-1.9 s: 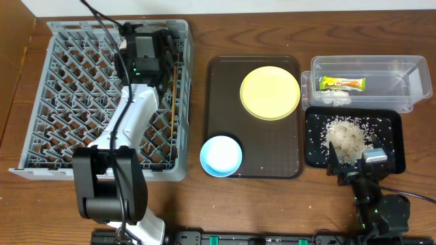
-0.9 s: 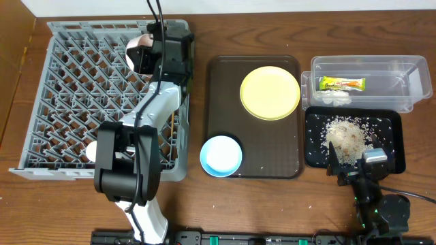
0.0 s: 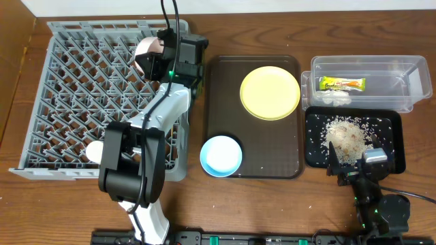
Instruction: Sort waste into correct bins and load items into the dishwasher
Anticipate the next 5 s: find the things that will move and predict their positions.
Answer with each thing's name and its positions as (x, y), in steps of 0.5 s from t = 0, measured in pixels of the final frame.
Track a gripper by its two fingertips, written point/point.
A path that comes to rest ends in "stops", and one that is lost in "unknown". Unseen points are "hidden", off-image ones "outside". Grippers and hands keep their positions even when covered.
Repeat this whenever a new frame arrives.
pink bowl: (149, 54) (146, 56) (159, 64) (168, 72) stops
light blue bowl: (221, 156) (221, 156) (221, 156) (221, 156) (221, 156) (227, 156) (250, 154) (243, 143) (206, 131) (169, 119) (139, 109)
robot's left gripper: (136, 59)/(137, 59) (132, 59)/(133, 59) (146, 68)/(154, 69) (181, 86)/(197, 88) (198, 145)/(216, 145) (209, 152)/(225, 150) (239, 154)/(245, 154) (222, 140)/(223, 140) (121, 115)/(122, 115) (112, 114)/(113, 113) (127, 112)/(128, 112)

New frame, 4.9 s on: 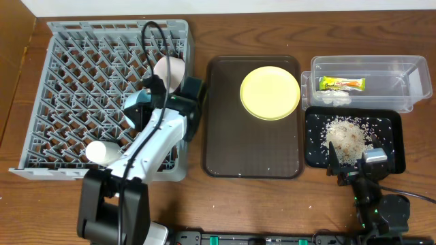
pink bowl: (169, 74) (168, 74) (168, 74) (168, 74) (168, 74) (178, 67) (186, 62) (188, 63) (185, 64) (178, 66) (172, 69)
light blue bowl: (139, 109) (140, 108) (139, 110) (139, 111) (147, 116) hidden hidden (196, 114) (191, 116) (179, 119) (168, 123)
grey dish rack: (109, 99) (109, 99) (109, 99) (109, 99) (109, 99) (121, 100) (131, 101) (134, 101) (130, 101) (121, 98) (112, 96)
brown tray: (253, 116) (253, 116) (253, 116) (253, 116) (253, 116) (260, 116) (267, 116) stops
clear plastic bin: (367, 83) (367, 83) (367, 83) (367, 83) (367, 83) (370, 81) (373, 79) stops
black tray with rice: (354, 140) (354, 140) (354, 140) (354, 140) (354, 140) (366, 140) (376, 139) stops
white cup: (104, 152) (104, 152) (104, 152) (104, 152) (104, 152) (123, 150) (139, 149) (142, 150) (136, 150) (121, 149) (107, 149)
robot's left gripper: (126, 112)/(127, 111) (125, 111)/(126, 111) (125, 111)/(126, 111) (125, 111)/(126, 111) (134, 115)/(137, 116) (158, 135)/(172, 135) (197, 141)/(215, 137) (207, 132)/(215, 131) (225, 139)/(226, 139) (199, 140)/(200, 139) (191, 134)/(194, 133)

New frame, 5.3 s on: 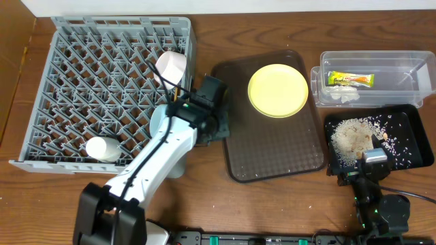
yellow plate: (278, 91) (275, 92) (270, 95) (268, 95) (269, 95) (270, 91) (277, 88) (288, 91) (292, 80) (234, 66) (155, 50)
brown tray: (268, 116) (265, 117) (258, 118) stops
robot's left gripper: (214, 131)/(217, 130) (228, 162)/(231, 161) (212, 153)/(215, 152) (212, 123)/(238, 116) (233, 107)/(255, 95) (254, 109)/(263, 100) (261, 108)/(261, 108) (260, 104)/(261, 103) (264, 88)/(265, 87) (224, 70)/(225, 69) (130, 75)/(131, 74)

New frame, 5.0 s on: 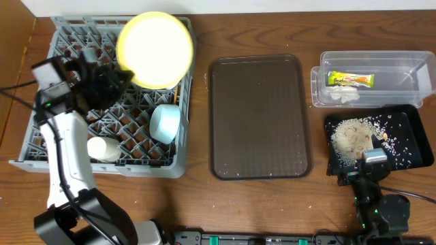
yellow plate: (155, 50) (102, 55) (91, 56) (84, 63) (85, 66) (95, 71) (94, 75) (92, 81) stops
robot's left gripper: (130, 75)/(131, 74) (79, 83)/(80, 82) (65, 80)/(66, 79) (56, 83)/(57, 82) (54, 82)/(55, 81) (66, 81)/(68, 80) (61, 81)/(62, 80) (65, 78)/(68, 76) (69, 101)/(77, 87) (75, 117)/(74, 96) (82, 118)/(81, 98)

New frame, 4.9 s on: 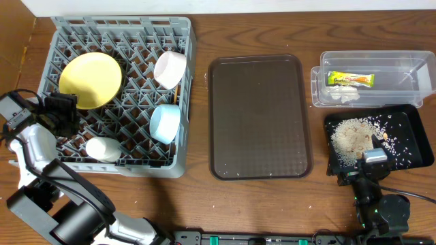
yellow plate: (91, 80) (90, 79) (86, 76) (83, 79) (91, 72) (106, 77) (113, 82) stops
robot's left gripper: (79, 115)/(78, 95) (84, 114)/(82, 101) (86, 104)/(86, 103) (71, 108)/(72, 107) (70, 91)/(71, 91) (77, 89)/(78, 89) (78, 98)/(102, 86) (123, 121)/(155, 108) (131, 122)/(165, 111) (132, 109)/(169, 110) (138, 136)/(172, 136)

